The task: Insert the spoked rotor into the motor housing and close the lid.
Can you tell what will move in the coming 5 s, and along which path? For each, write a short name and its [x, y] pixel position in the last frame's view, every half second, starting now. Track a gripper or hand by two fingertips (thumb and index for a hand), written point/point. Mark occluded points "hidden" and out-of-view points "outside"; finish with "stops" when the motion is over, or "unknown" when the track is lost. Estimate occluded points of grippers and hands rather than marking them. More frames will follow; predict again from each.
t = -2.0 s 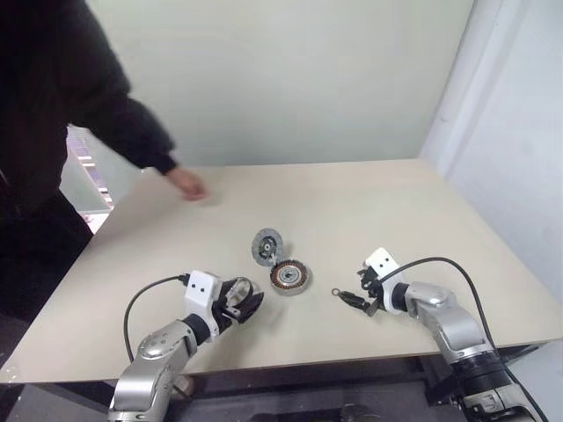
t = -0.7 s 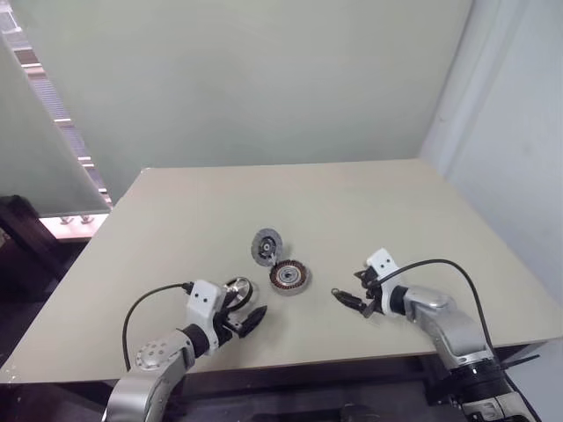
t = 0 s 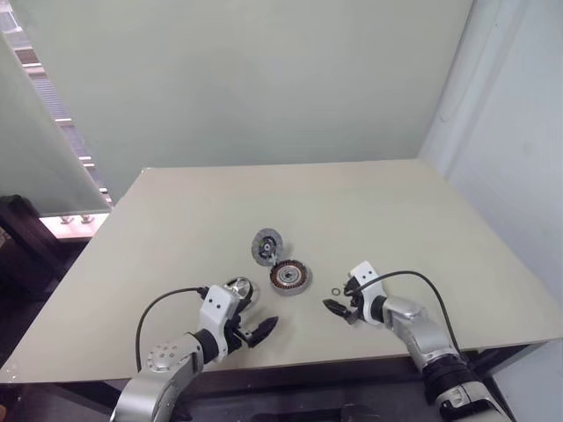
spoked metal rotor: [238, 292] [238, 292] [238, 292] [238, 292] [238, 292] [233, 294] [228, 296] stops
small dark ring washer: [335, 292] [330, 285] [325, 278] [322, 274] hidden hidden [316, 274] [314, 274] [314, 275] [309, 276] [299, 275]
left gripper: [251, 301]/[278, 317] [252, 301]/[279, 317] [253, 301]/[280, 317] [252, 300]/[279, 316] [244, 295]/[273, 311] [241, 295]/[269, 311] [238, 294]/[267, 310] [235, 294]/[264, 310] [226, 296]/[256, 312] [224, 298]/[254, 314] [216, 305]/[245, 322]
right gripper: [323, 301]/[345, 284] [328, 297]/[343, 286] [334, 293]/[341, 287] [332, 287]/[338, 281] [309, 269]/[326, 251] [308, 274]/[323, 255] [308, 279]/[321, 259] [304, 280]/[317, 264] [306, 279]/[315, 271] [304, 277]/[309, 274] [296, 276]/[300, 273]
human hand: outside outside outside outside outside outside [24, 325]/[21, 341] [24, 329]/[21, 344] [15, 330]/[13, 344] [13, 322]/[11, 337] outside

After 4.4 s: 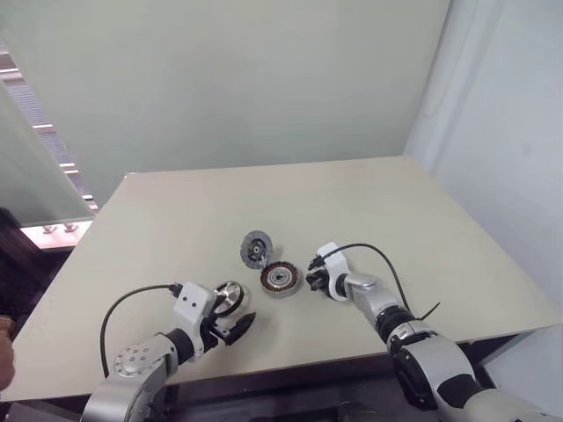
small dark ring washer: [311, 276] [301, 275] [291, 274] [281, 275] [278, 277] [278, 277] [278, 277] [278, 277] [278, 277] [278, 277] hidden
left gripper: [226, 296]/[256, 312] [218, 304]/[247, 320] [209, 311]/[238, 328] [203, 317]/[232, 334] [203, 316]/[233, 334] [205, 315]/[234, 332] [206, 316]/[235, 333] stops
right gripper: [306, 278]/[311, 274] [297, 276]/[301, 273] [289, 275]/[292, 272] [281, 275]/[284, 272] [277, 278]/[280, 274] [276, 278]/[280, 274] [276, 278]/[280, 274] [275, 277]/[279, 274] [276, 278]/[280, 274] [275, 280]/[279, 275] [270, 280]/[280, 269]

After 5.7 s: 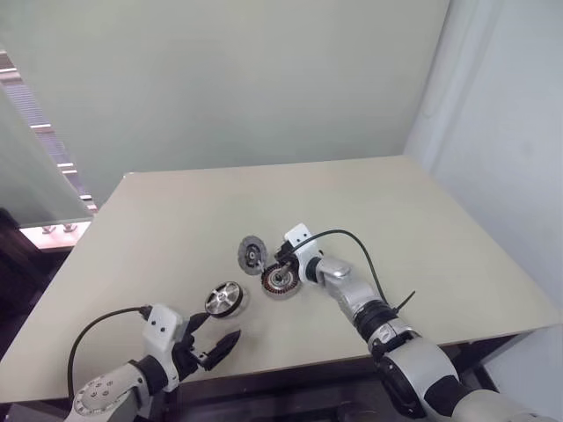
left gripper: [210, 313]/[241, 330] [209, 310]/[240, 328] [201, 305]/[230, 321] [197, 302]/[226, 317] [194, 299]/[224, 314] [195, 298]/[225, 314] [196, 298]/[227, 314] stops
right gripper: [276, 277]/[275, 257] [277, 283]/[272, 266] [291, 288]/[288, 270] [289, 290]/[285, 272] [286, 294]/[281, 276] [283, 297]/[277, 278] [282, 295]/[277, 276] [281, 296]/[276, 276] [284, 298]/[278, 279] [280, 299]/[274, 280] [280, 283]/[275, 265]

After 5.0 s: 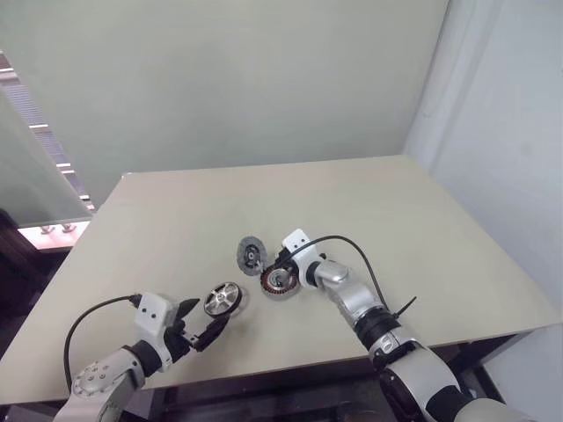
spoked metal rotor: [223, 300] [223, 300] [223, 300] [223, 300] [223, 300] [223, 300] [225, 299] [227, 298] [231, 296] [233, 295] [244, 291]
left gripper: [200, 299]/[230, 315] [202, 296]/[231, 313] [204, 296]/[234, 312] [207, 295]/[236, 311] [208, 294]/[237, 310] [209, 295]/[237, 309] [208, 303]/[233, 308] [225, 307]/[230, 298] [221, 304]/[225, 288] [220, 308]/[221, 302] [230, 303]/[232, 297]
right gripper: [280, 283]/[275, 265] [278, 285]/[273, 269] [277, 286]/[272, 270] [277, 290]/[273, 272] [280, 297]/[282, 277] [280, 302]/[287, 280] [276, 292]/[289, 269] [276, 293]/[294, 270] [279, 291]/[297, 270] [281, 289]/[298, 268] [288, 290]/[304, 270]

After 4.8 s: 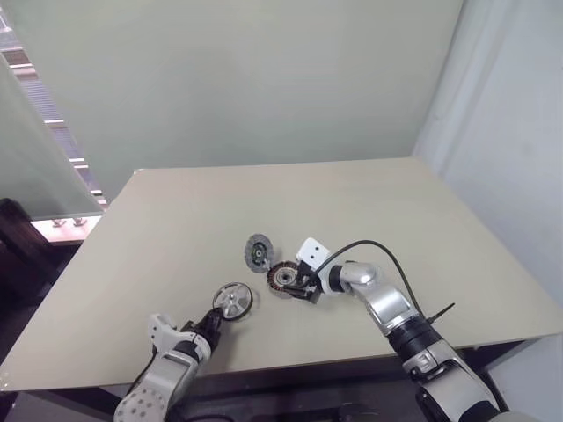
spoked metal rotor: [233, 302] [261, 274] [281, 267] [286, 271] [286, 272] [285, 274] [285, 277] stops
left gripper: [219, 314]/[221, 308] [246, 286]/[248, 280] [268, 276]/[270, 269] [272, 279]/[274, 272] [272, 280]/[274, 273] [263, 277]/[271, 270] [246, 273]/[265, 266] [213, 267]/[242, 265] [203, 264]/[233, 263] [198, 262]/[227, 260] [212, 271]/[229, 269]
right gripper: [281, 289]/[299, 268] [297, 292]/[312, 273] [301, 290]/[316, 272] [304, 289]/[318, 271] [304, 288]/[318, 270] [304, 281]/[319, 265] [304, 271]/[320, 258] [298, 253]/[311, 246] [292, 267]/[299, 256] [294, 275]/[293, 259] [296, 286]/[296, 267]

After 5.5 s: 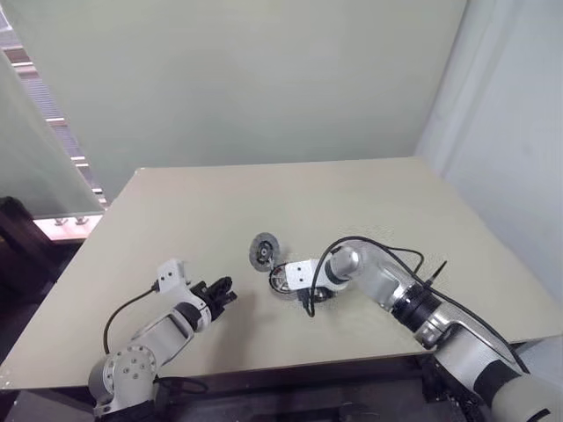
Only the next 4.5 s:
spoked metal rotor: [288, 279] [289, 278] [294, 278] [293, 288] [293, 299] [293, 299] [293, 299] [294, 299] [296, 300] [282, 307]
motor housing with copper coils: [288, 281] [289, 280] [294, 280] [293, 291] [293, 302] [293, 302] [293, 302] [294, 302] [296, 303] [282, 309]
round grey motor lid: [264, 252] [269, 249] [295, 242] [298, 252] [301, 261] [299, 262] [298, 262] [303, 262] [314, 265] [312, 281]
right gripper: [297, 296]/[300, 274] [297, 294]/[299, 274] [296, 296]/[299, 276] [292, 307]/[296, 286] [288, 318]/[293, 296] [304, 323]/[302, 296] [316, 333]/[309, 298] [304, 321]/[304, 297] [300, 318]/[300, 297] [279, 321]/[281, 300]

